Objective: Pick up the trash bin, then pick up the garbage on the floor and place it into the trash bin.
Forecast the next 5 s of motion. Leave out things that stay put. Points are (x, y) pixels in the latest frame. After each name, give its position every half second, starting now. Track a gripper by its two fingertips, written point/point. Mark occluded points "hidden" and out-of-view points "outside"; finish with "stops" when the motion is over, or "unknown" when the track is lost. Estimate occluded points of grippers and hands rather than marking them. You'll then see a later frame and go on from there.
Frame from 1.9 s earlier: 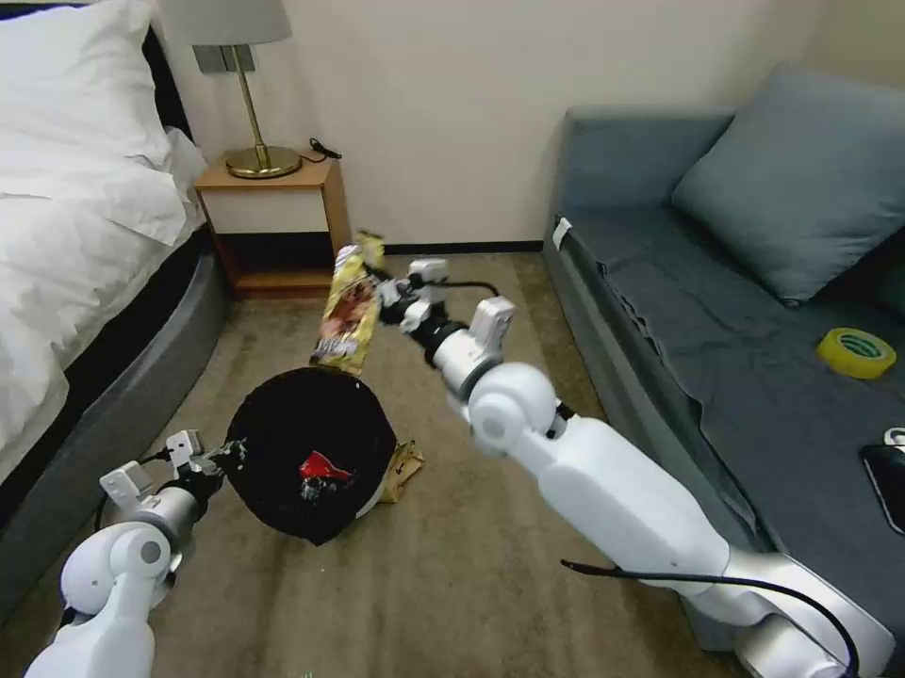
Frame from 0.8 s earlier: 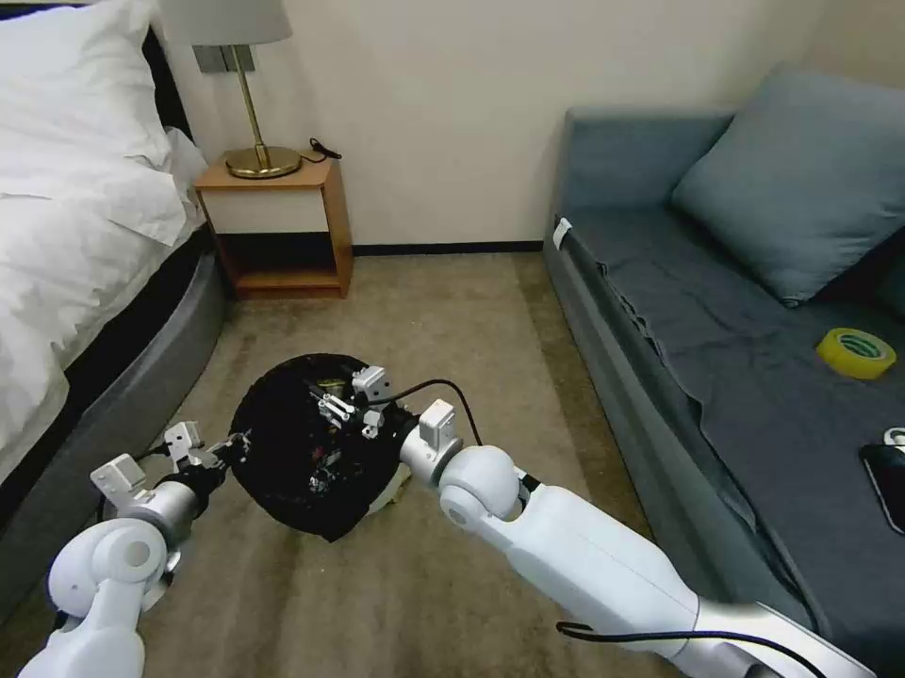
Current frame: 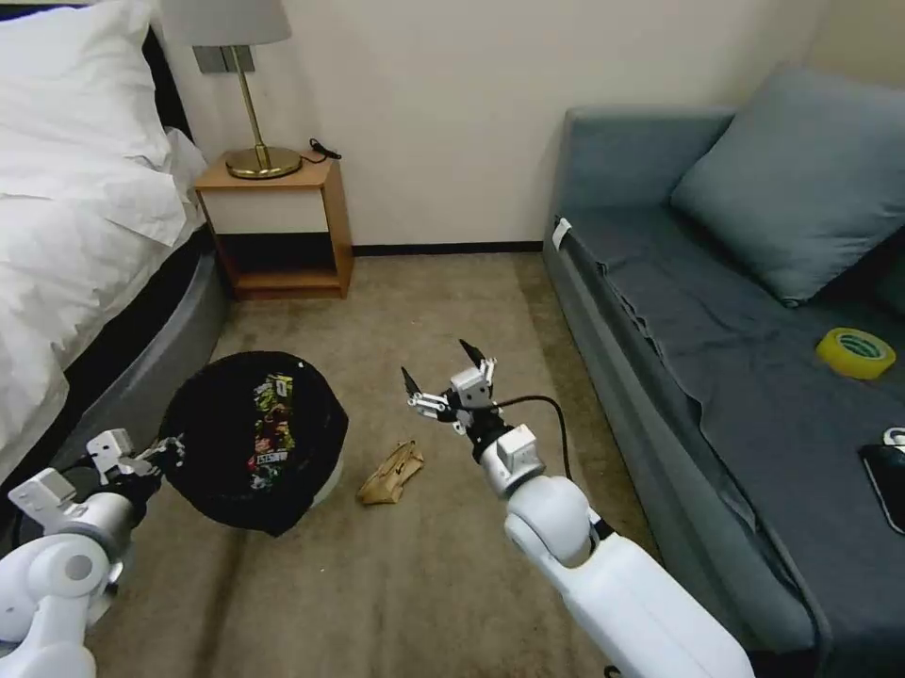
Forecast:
trash bin with black liner: (253, 442) (250, 446) (250, 444) (245, 441) (236, 441) (228, 440) (230, 441) (223, 446) (203, 447) (199, 450) (198, 454)
yellow snack wrapper: (271, 431) (269, 435) (268, 433) (264, 431) (256, 429) (249, 429) (250, 429) (243, 434) (224, 435) (221, 439) (220, 443)
crumpled brown paper bag: (390, 475) (390, 475) (390, 477) (389, 488) (387, 502) (386, 518) (384, 535) stops
red wrapper: (263, 459) (260, 463) (258, 461) (256, 459) (247, 459) (242, 459) (243, 459) (236, 463) (218, 464) (215, 467) (214, 471)
robot's left gripper: (188, 432)/(190, 431) (182, 436)/(184, 434) (181, 434)/(183, 433) (178, 432)/(180, 431) (163, 434)/(165, 433) (156, 434)/(158, 432) (159, 434)/(161, 432) (150, 440)/(152, 438) (126, 440)/(128, 439) (123, 445)/(125, 444) (132, 452)/(134, 450)
robot's right gripper: (460, 342)/(404, 370) (469, 351)/(413, 377) (464, 355)/(408, 381) (463, 358)/(407, 385) (451, 363)/(396, 390) (448, 364)/(393, 391) (442, 371)/(389, 398) (418, 426)/(369, 442) (417, 497)/(367, 500) (442, 509)/(395, 509) (416, 512)/(368, 515)

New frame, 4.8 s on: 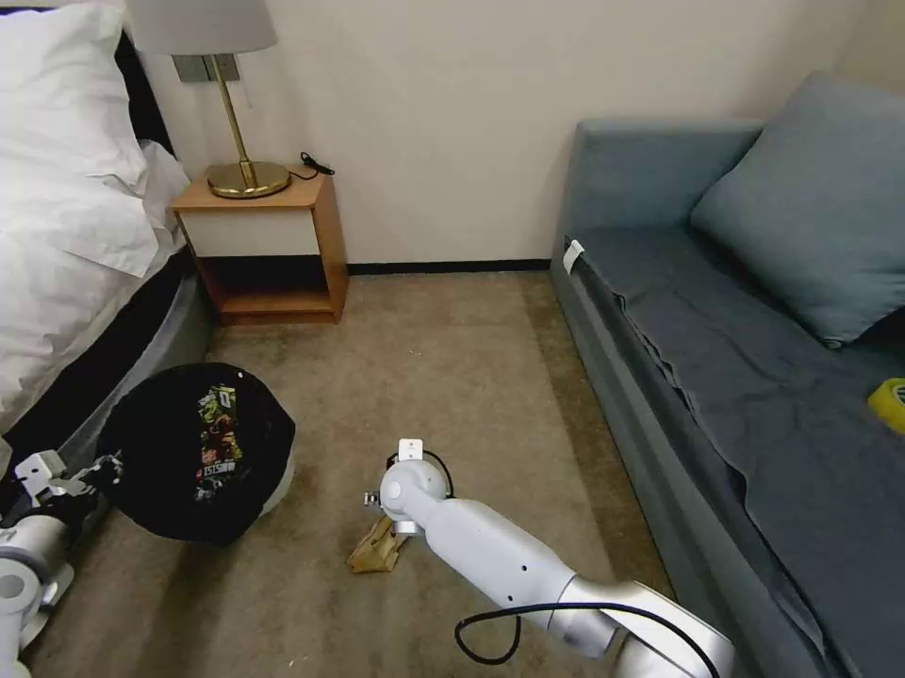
trash bin with black liner: (195, 452) (201, 458) (205, 462) (216, 461) (232, 458) (247, 454) (257, 453) (270, 448) (296, 431) (310, 435) (311, 434)
yellow snack wrapper: (218, 441) (223, 447) (226, 451) (235, 450) (251, 446) (266, 443) (275, 442) (287, 439) (314, 422) (328, 428) (330, 427)
crumpled brown paper bag: (383, 538) (383, 538) (383, 540) (385, 508) (389, 453) (392, 398) (371, 330) (328, 281) (231, 321) (257, 363) (324, 424)
red wrapper: (212, 469) (216, 475) (219, 479) (229, 478) (243, 474) (257, 470) (267, 467) (279, 461) (307, 444) (324, 442) (321, 446)
robot's left gripper: (127, 449)/(129, 448) (131, 455)/(133, 454) (136, 459)/(138, 458) (138, 460)/(140, 458) (145, 453)/(147, 452) (181, 444)/(183, 443) (192, 445)/(194, 444) (206, 430)/(208, 429) (235, 410)/(237, 409) (249, 409)/(251, 409) (250, 412)/(251, 411)
robot's right gripper: (422, 501)/(374, 501) (415, 530)/(367, 537) (411, 532)/(373, 540) (401, 537)/(389, 540) (394, 511)/(394, 511) (391, 401)/(391, 401) (409, 328)/(409, 327) (330, 266)/(330, 266) (242, 325)/(242, 325) (267, 365)/(267, 365) (314, 364)/(294, 383)

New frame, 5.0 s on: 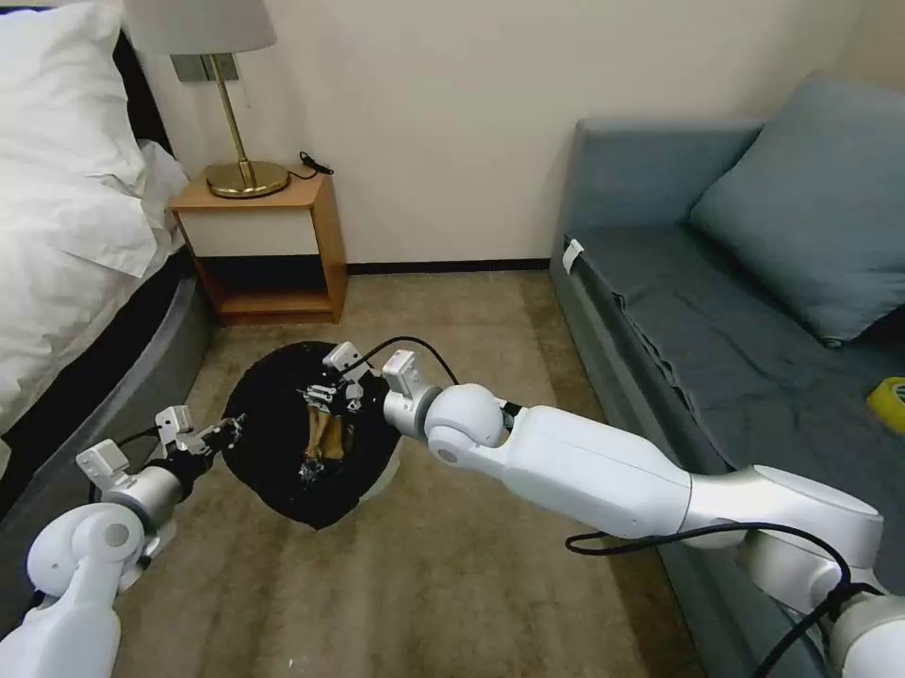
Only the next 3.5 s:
trash bin with black liner: (311, 434) (306, 454) (303, 470) (304, 479) stops
yellow snack wrapper: (330, 427) (330, 448) (331, 464) (334, 475) (332, 482) (334, 472) stops
crumpled brown paper bag: (324, 424) (317, 445) (312, 462) (314, 472) stops
red wrapper: (321, 446) (309, 474) (301, 494) (301, 503) (298, 511) hidden hidden hidden
robot's left gripper: (250, 412)/(251, 411) (243, 429)/(245, 428) (246, 452)/(248, 451) (242, 462)/(244, 461) (243, 470)/(245, 469) (237, 477)/(255, 466) (204, 446)/(250, 432) (199, 428)/(261, 422)
robot's right gripper: (314, 364)/(294, 383) (356, 313)/(309, 353) (440, 315)/(387, 342) (535, 322)/(477, 340) (595, 359)/(531, 367) (618, 379)/(551, 382) (625, 389)/(557, 391) (632, 399)/(563, 401)

